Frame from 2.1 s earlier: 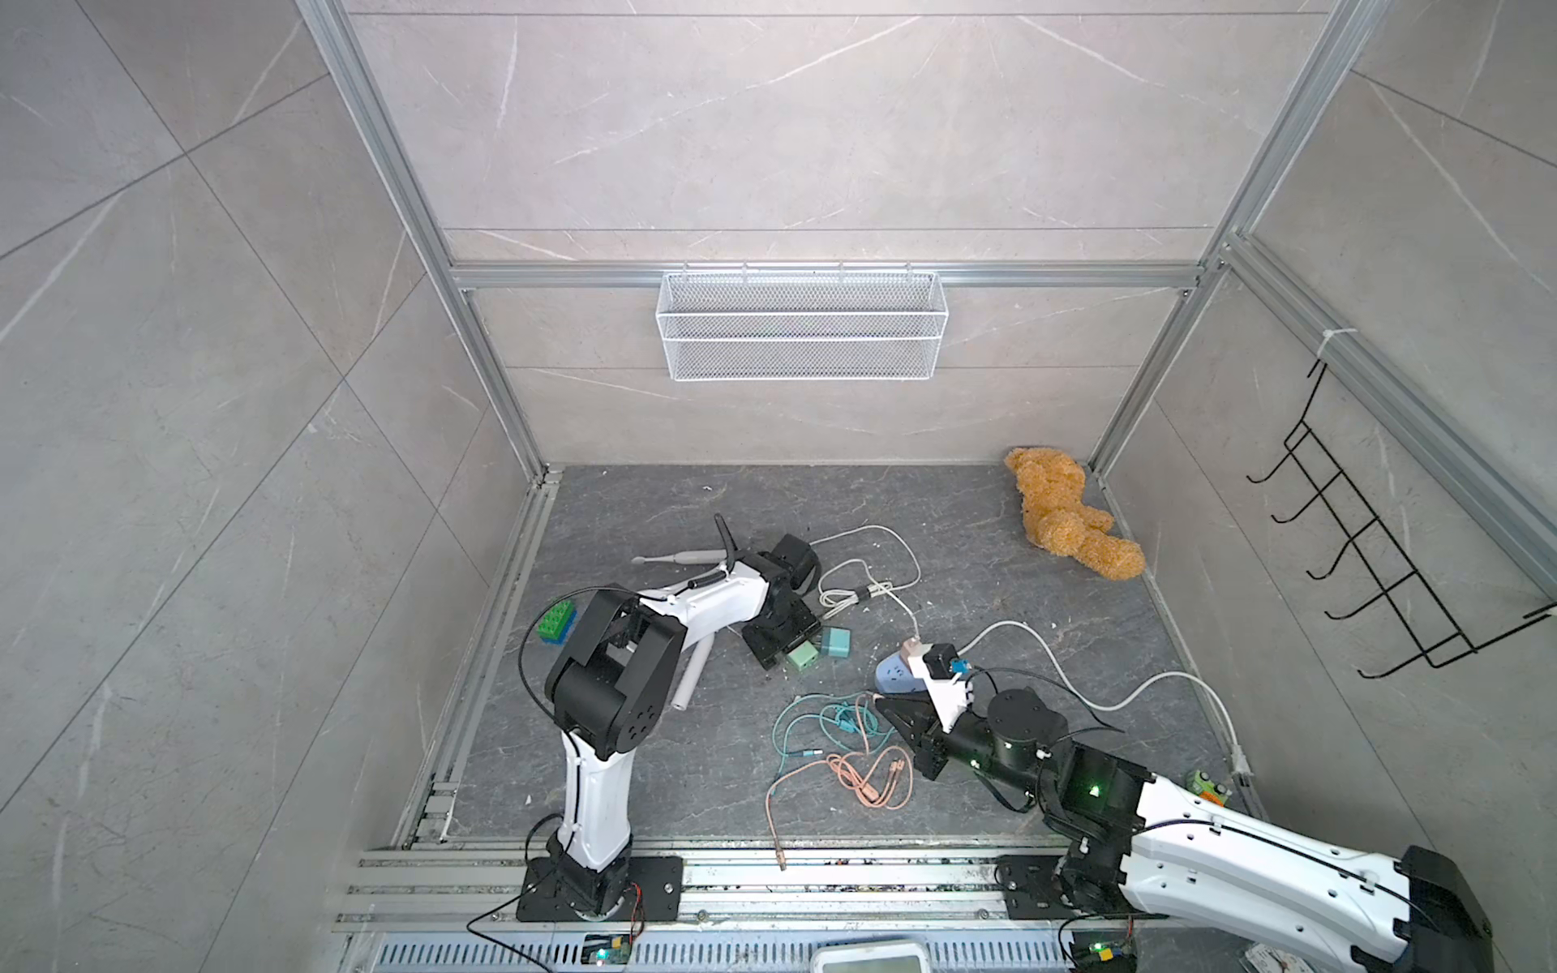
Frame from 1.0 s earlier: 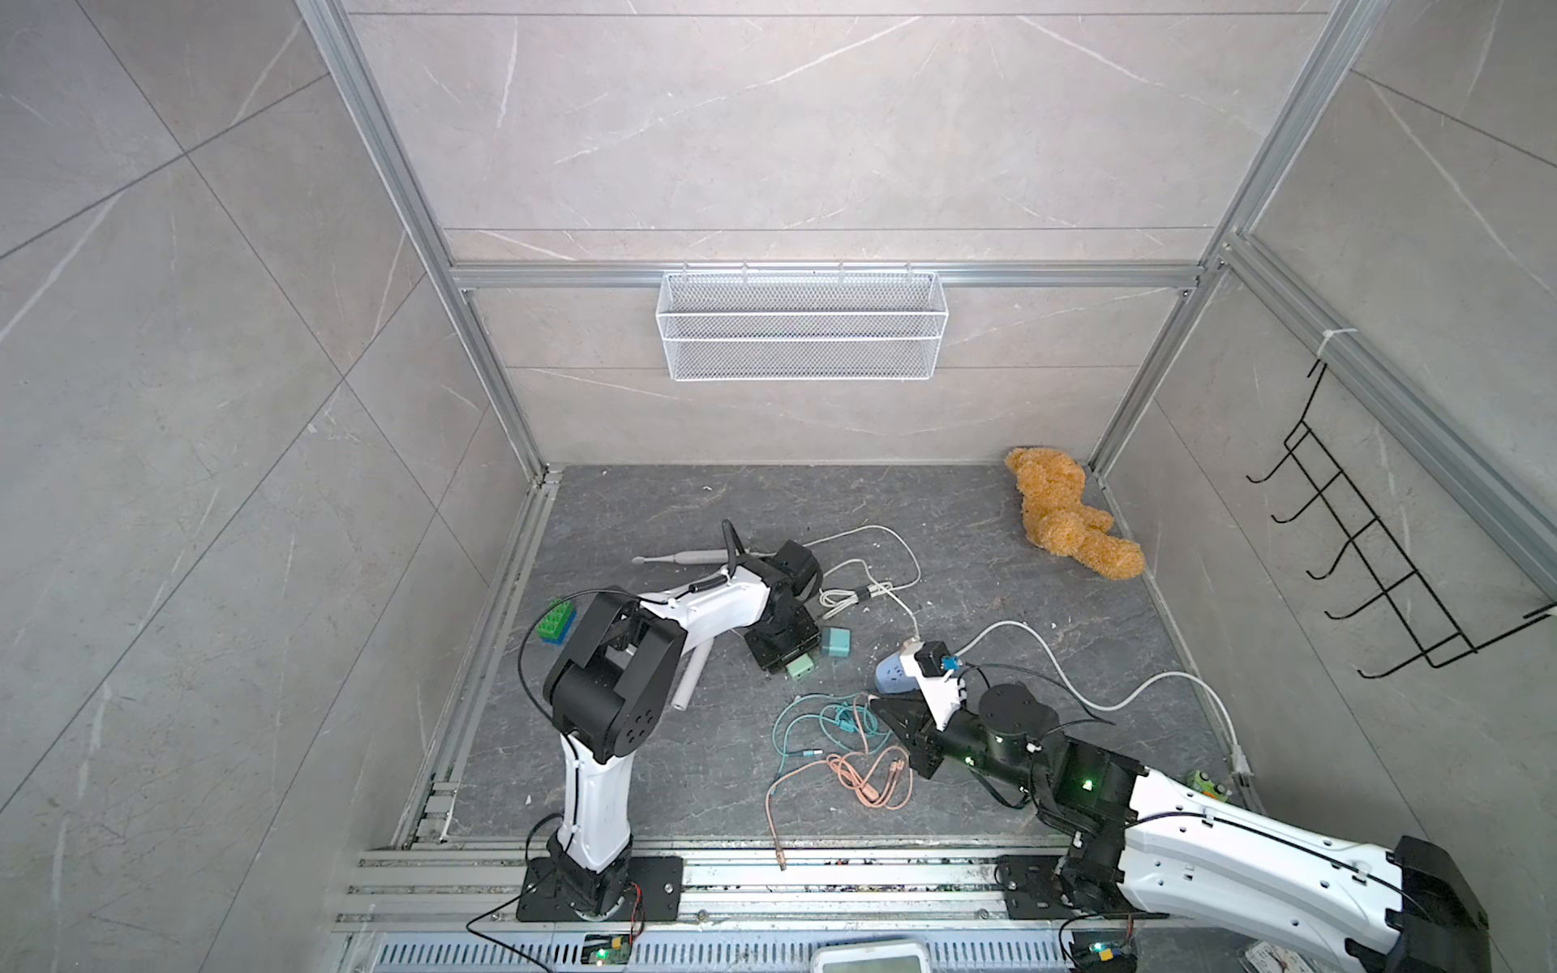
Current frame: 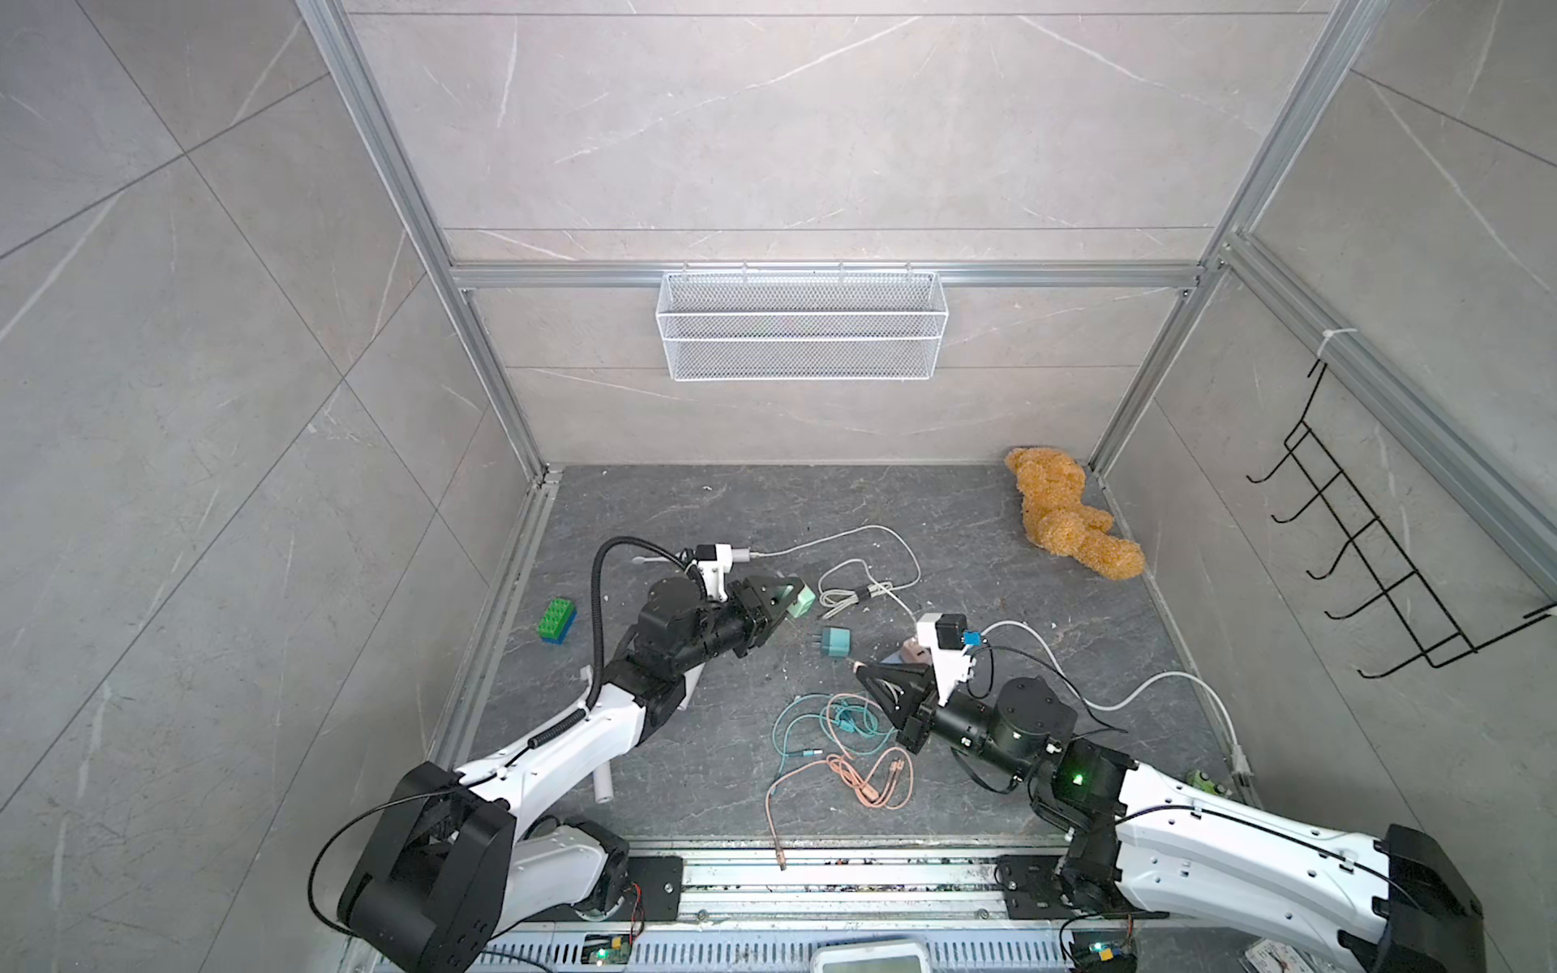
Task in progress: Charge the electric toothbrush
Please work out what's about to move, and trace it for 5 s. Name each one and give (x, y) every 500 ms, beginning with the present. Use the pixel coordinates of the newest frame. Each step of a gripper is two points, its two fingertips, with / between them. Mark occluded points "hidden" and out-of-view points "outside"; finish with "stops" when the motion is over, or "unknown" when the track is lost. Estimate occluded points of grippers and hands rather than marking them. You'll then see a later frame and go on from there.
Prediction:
light green USB charger: (800, 598) (808, 575) (809, 576) (808, 571) (803, 565) (800, 561) (798, 560) (805, 571) (798, 562) (788, 552) (787, 570)
robot's left gripper: (793, 598)/(801, 583) (812, 564)/(811, 557) (808, 572)/(805, 565) (810, 571)/(807, 564) (805, 566)/(802, 559) (802, 563)/(800, 558) (800, 561)/(799, 558) (808, 571)/(807, 570) (799, 564)/(799, 560) (794, 554)/(792, 552) (807, 567)/(805, 564)
robot's right gripper: (858, 671)/(860, 668) (843, 623)/(844, 622) (840, 594)/(841, 594) (832, 591)/(832, 591) (826, 585)/(826, 585) (823, 580)/(823, 581) (822, 580)/(822, 581) (829, 590)/(829, 591) (815, 579)/(815, 580) (806, 569)/(806, 569) (809, 596)/(813, 588)

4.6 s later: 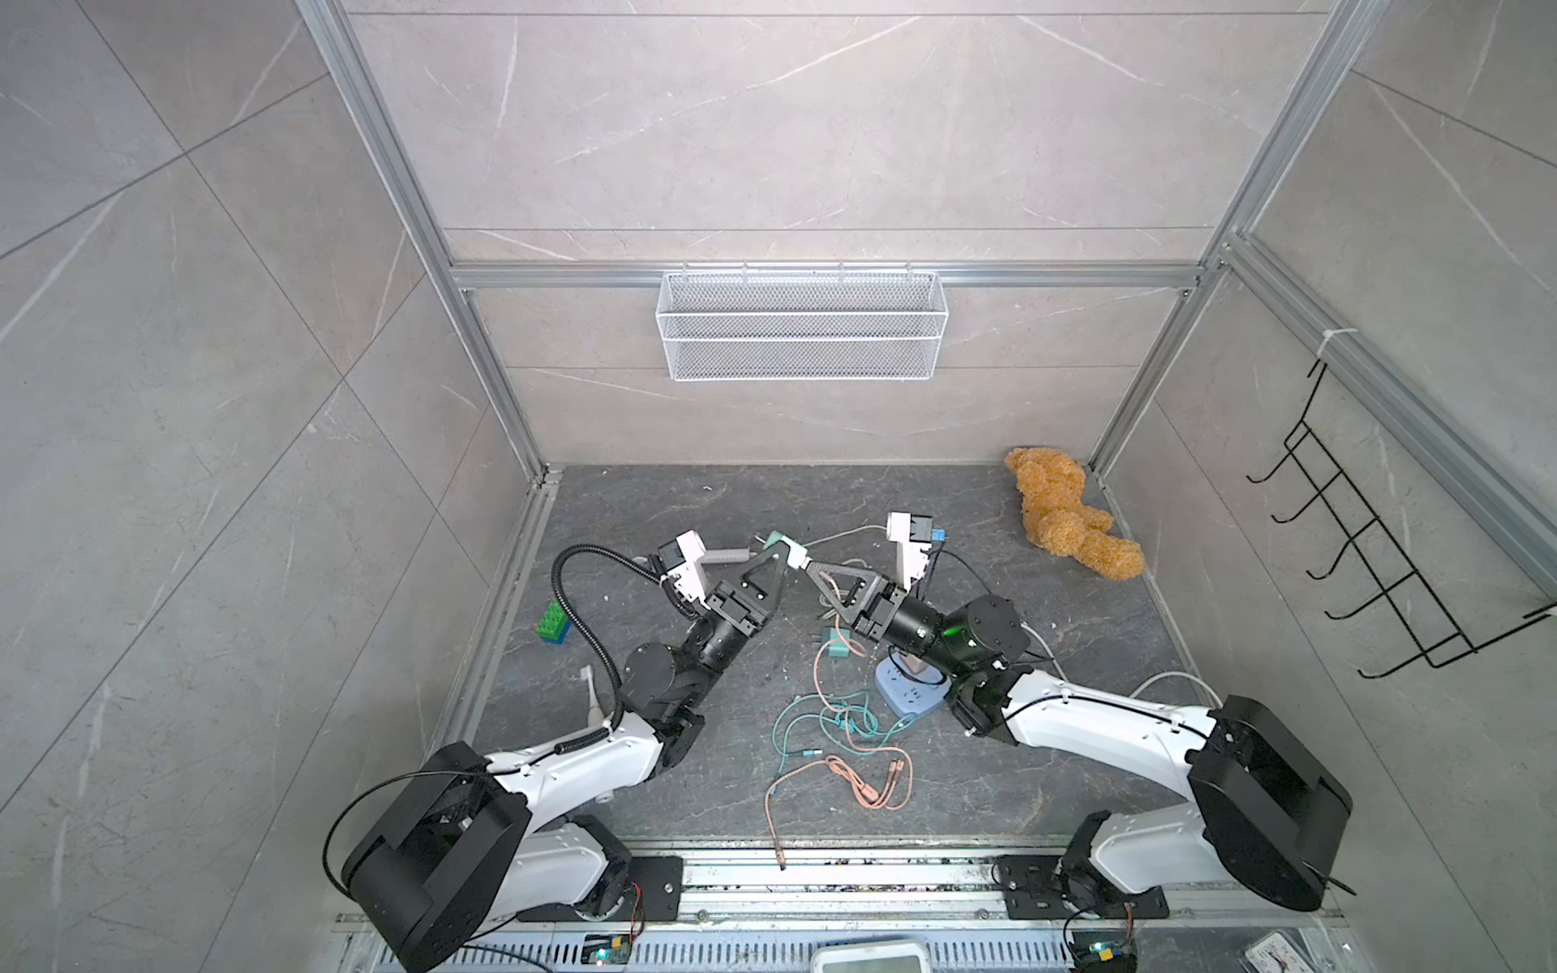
light green USB charger: (786, 550) (787, 575) (788, 601) (788, 604) (788, 603) (809, 606) (839, 613) hidden hidden hidden hidden
orange charging cable: (849, 744) (849, 750) (849, 757) (849, 757) (849, 757) (852, 759) (857, 766) stops
robot's left gripper: (794, 551)/(791, 550) (808, 578)/(806, 573) (785, 603)/(783, 586) (786, 615)/(784, 596) (787, 612)/(784, 594) (788, 615)/(784, 589) (732, 600)/(750, 561) (685, 631)/(731, 597) (674, 637)/(722, 605) stops
robot's right gripper: (806, 568)/(806, 567) (812, 612)/(821, 601) (796, 666)/(823, 635) (778, 633)/(802, 609) (778, 618)/(795, 602) (780, 612)/(793, 600) (853, 629)/(867, 618) (904, 672)/(918, 662) (896, 666)/(909, 657) (912, 673)/(926, 664) (895, 678)/(907, 670)

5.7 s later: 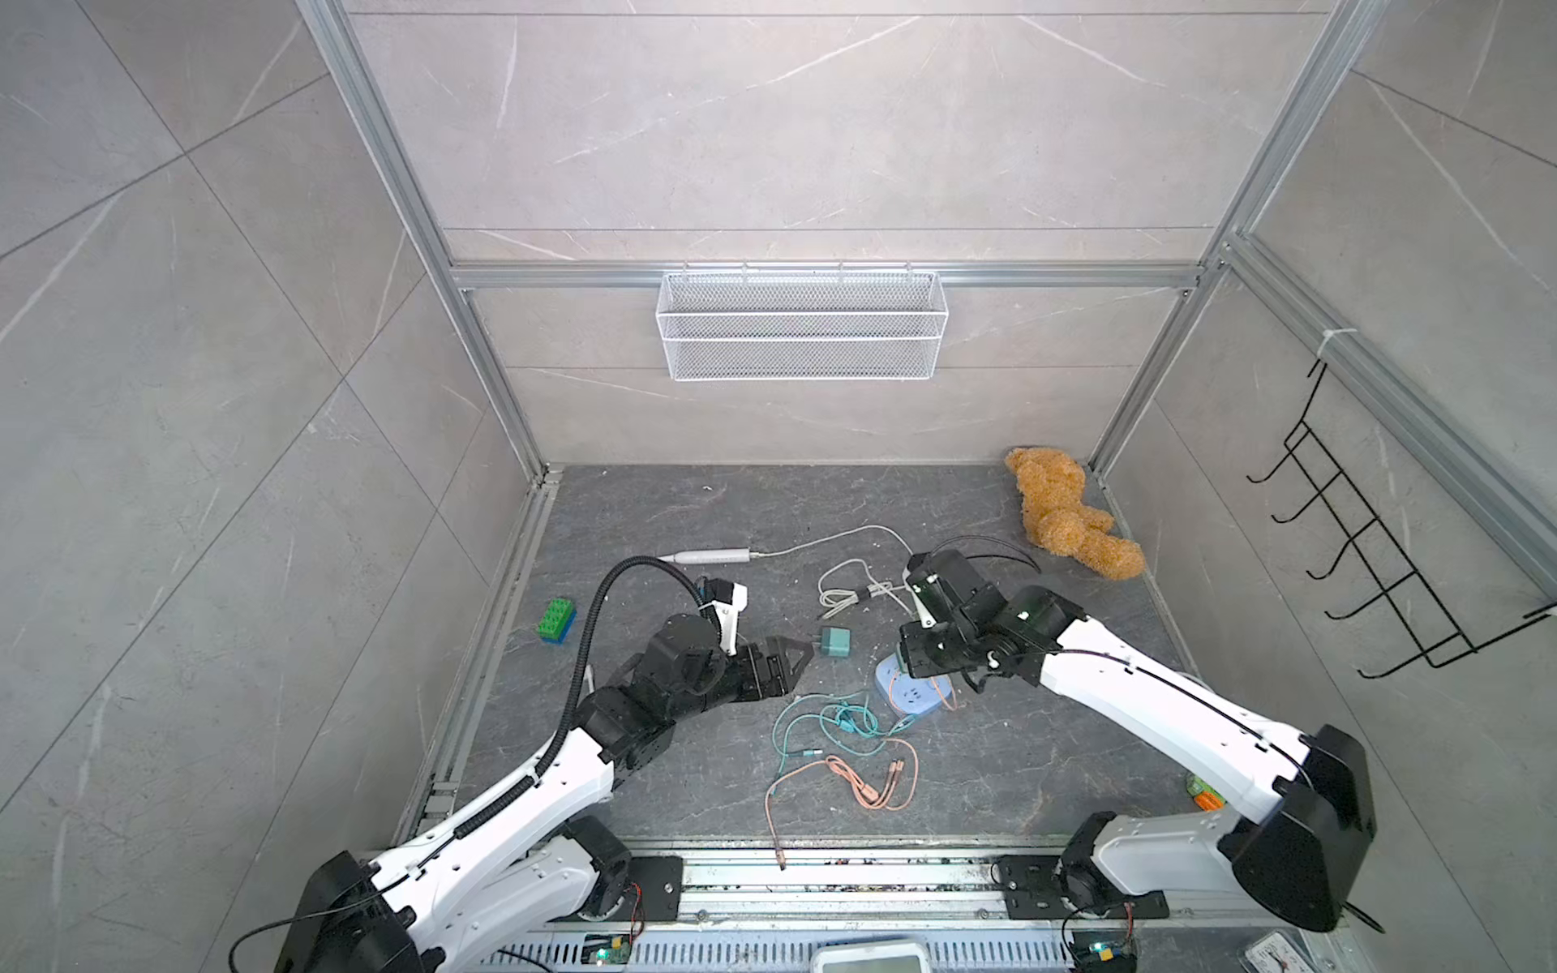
robot's left gripper: (763, 654)/(809, 648) (762, 653)/(807, 649) (837, 691)/(875, 702) (880, 695)/(905, 703) (909, 710)/(910, 710) (904, 740)/(905, 740) (888, 746)/(898, 750) (850, 713)/(869, 724) (812, 691)/(835, 700) (799, 691)/(823, 698) (784, 694)/(808, 700)

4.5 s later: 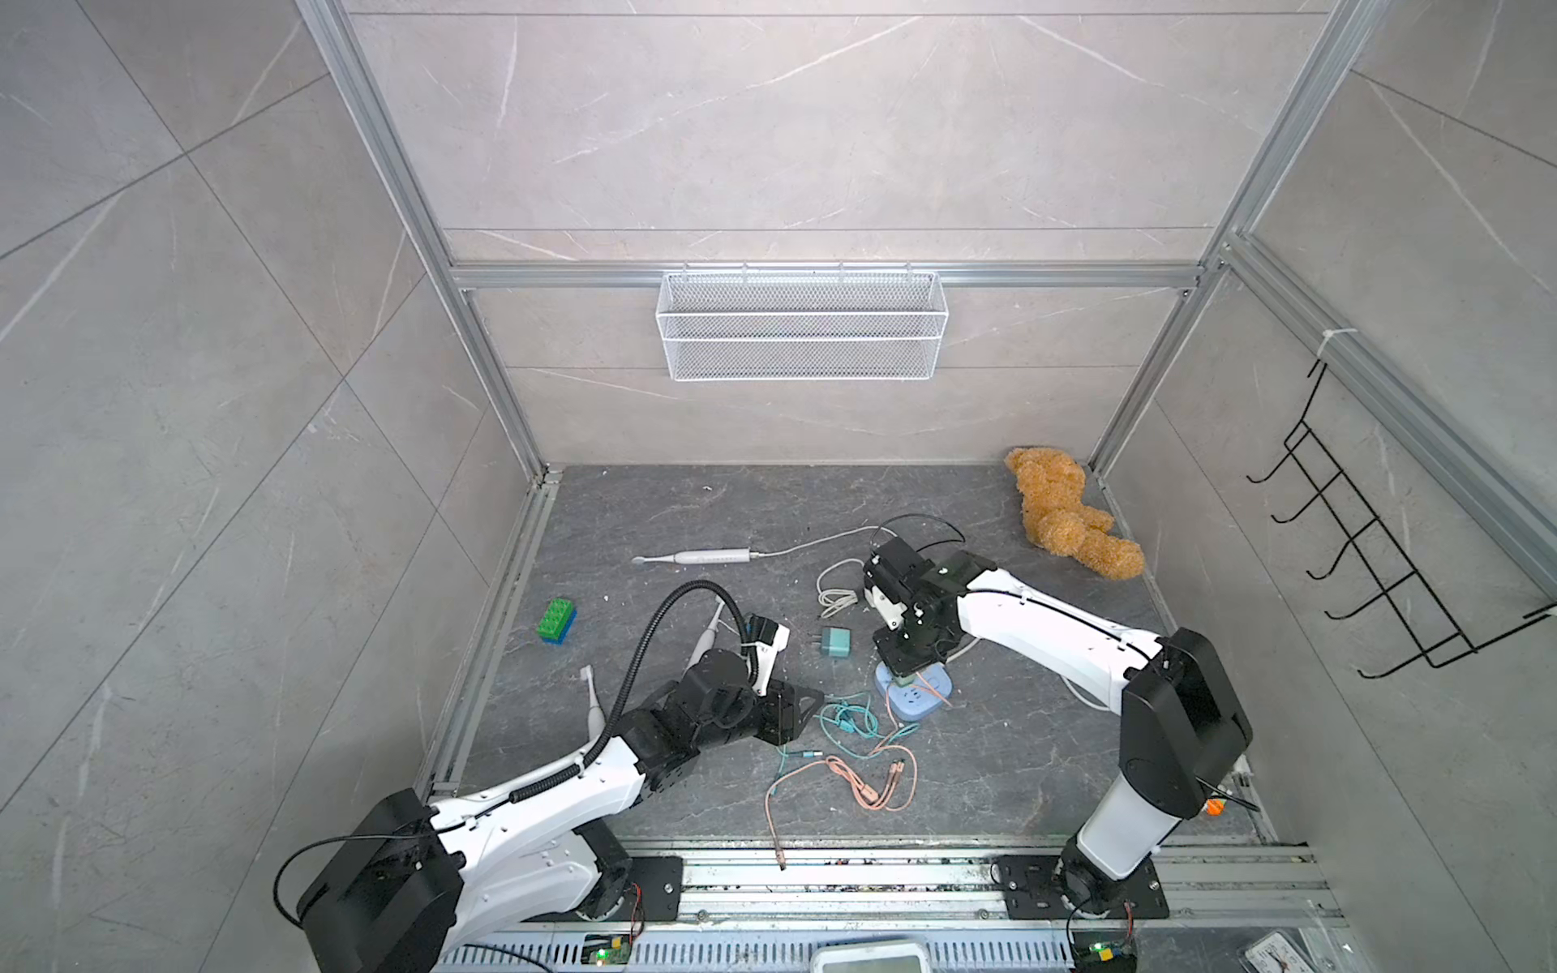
robot's left gripper: (799, 690)/(822, 698) (784, 694)/(807, 700) (779, 689)/(803, 694) (778, 689)/(801, 694) (779, 690)/(802, 694) (779, 691)/(802, 695) (787, 695)/(814, 699) (840, 674)/(874, 681) (881, 690)/(896, 693) (899, 707)/(900, 707) (881, 738)/(882, 738)

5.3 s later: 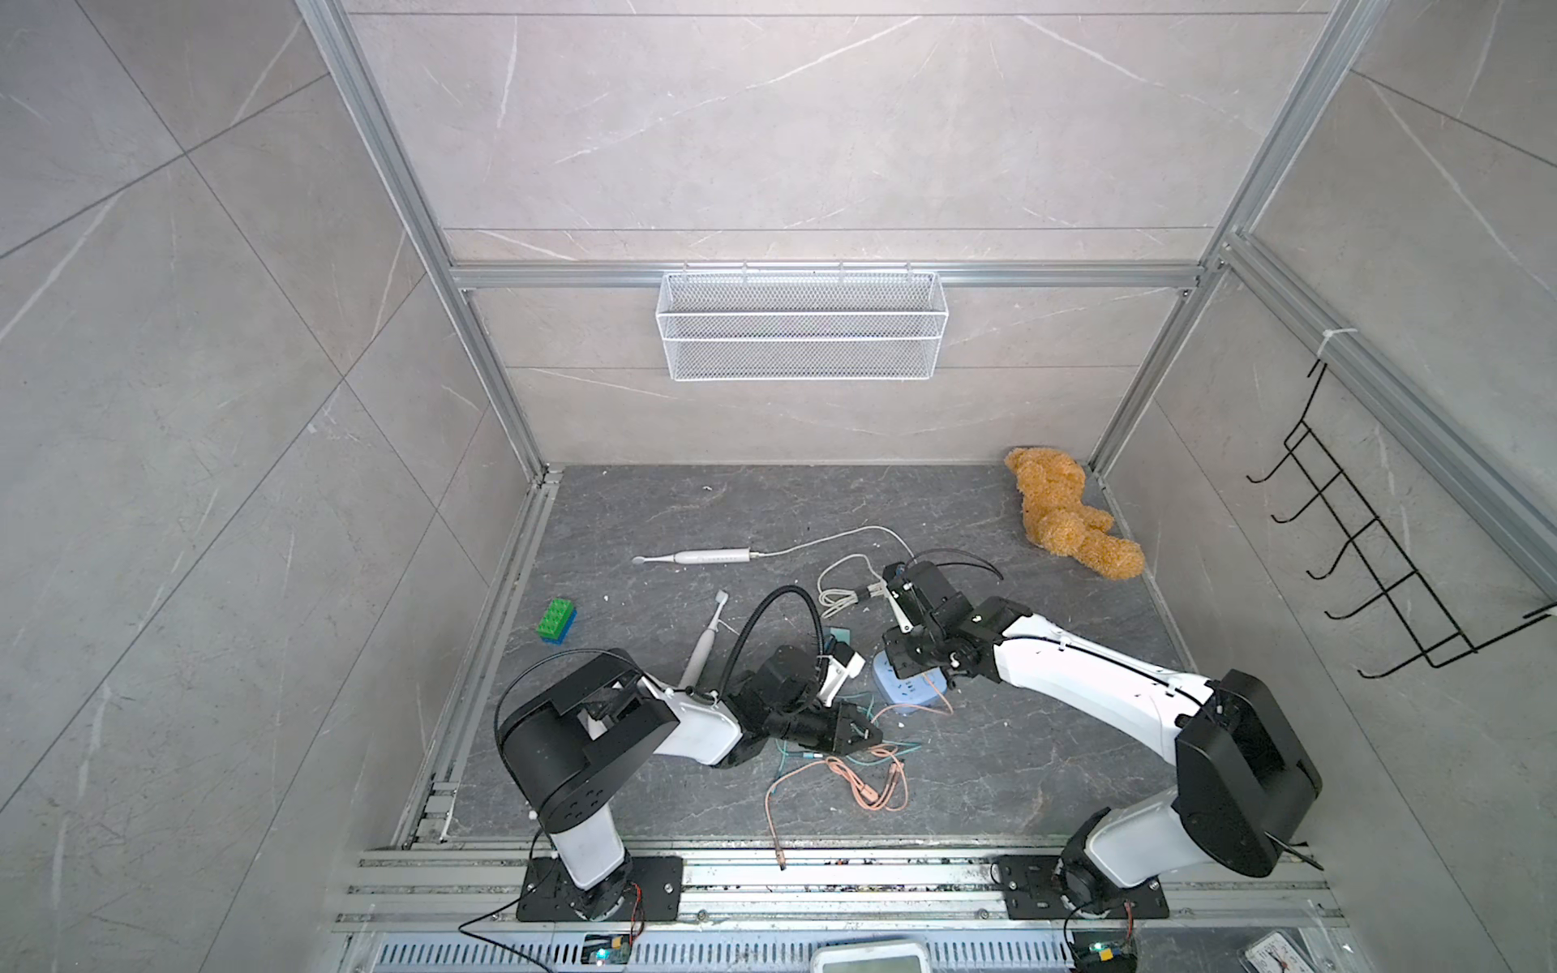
orange charging cable: (859, 776) (859, 776) (859, 776) (859, 775) (859, 774) (859, 774) (859, 774) (859, 774) (845, 766) (827, 756) (816, 734)
robot's left gripper: (880, 739)/(881, 739) (880, 737)/(880, 738) (880, 737)/(880, 738) (880, 719)/(881, 719) (875, 659)/(891, 661) (797, 619)/(845, 620) (673, 657)/(714, 621) (648, 672)/(688, 630) (645, 679)/(685, 636) (661, 681)/(698, 640) (725, 677)/(751, 646)
robot's right gripper: (893, 649)/(908, 644) (894, 648)/(908, 643) (889, 646)/(904, 641) (889, 635)/(912, 628) (896, 617)/(932, 606) (864, 658)/(887, 642) (790, 797)/(795, 776) (771, 850)/(777, 828) (779, 863)/(785, 845) (766, 823)/(767, 819) (759, 693)/(761, 692)

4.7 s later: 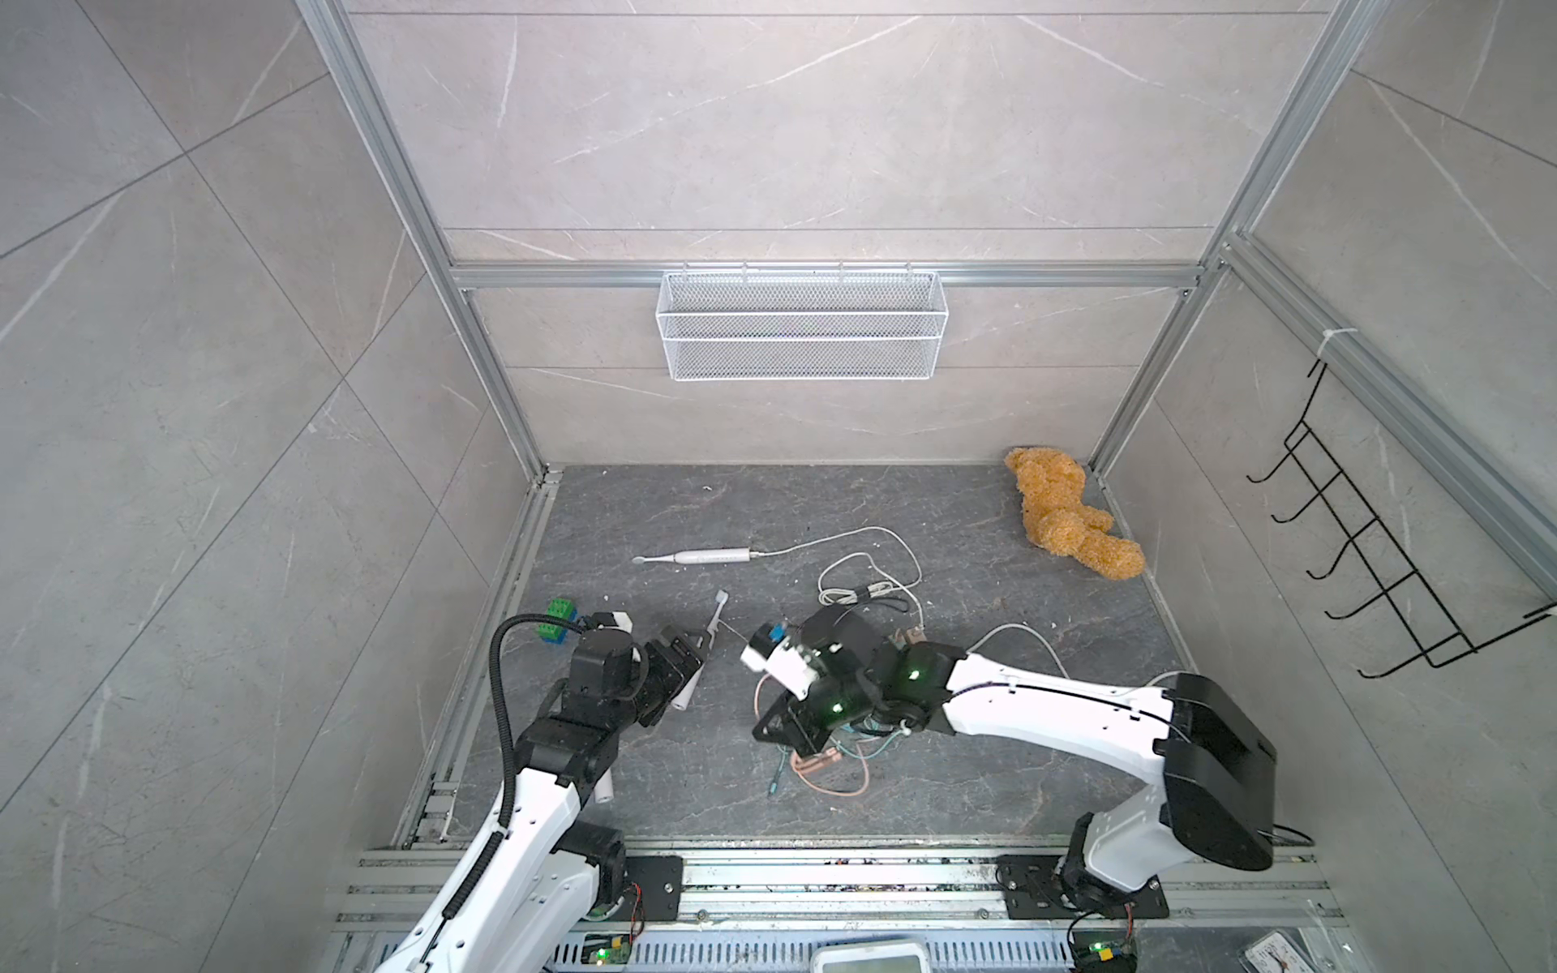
orange charging cable: (820, 752) (813, 722) (813, 722) (813, 725) (810, 727) (791, 710) stops
robot's left gripper: (677, 676)/(708, 635) (748, 677)/(774, 652) (757, 662)/(777, 642) (764, 653)/(772, 645) (767, 654)/(768, 653) (761, 647)/(767, 642) (674, 666)/(701, 633) (642, 687)/(679, 647) (607, 694)/(650, 650) stops
robot's right gripper: (756, 737)/(758, 734) (757, 680)/(759, 680) (751, 691)/(752, 692) (747, 711)/(748, 712) (747, 715)/(752, 715) (785, 729)/(799, 712) (749, 749)/(754, 717) (693, 713)/(694, 684) (698, 714)/(695, 687) (700, 703)/(697, 687) (709, 708)/(707, 701)

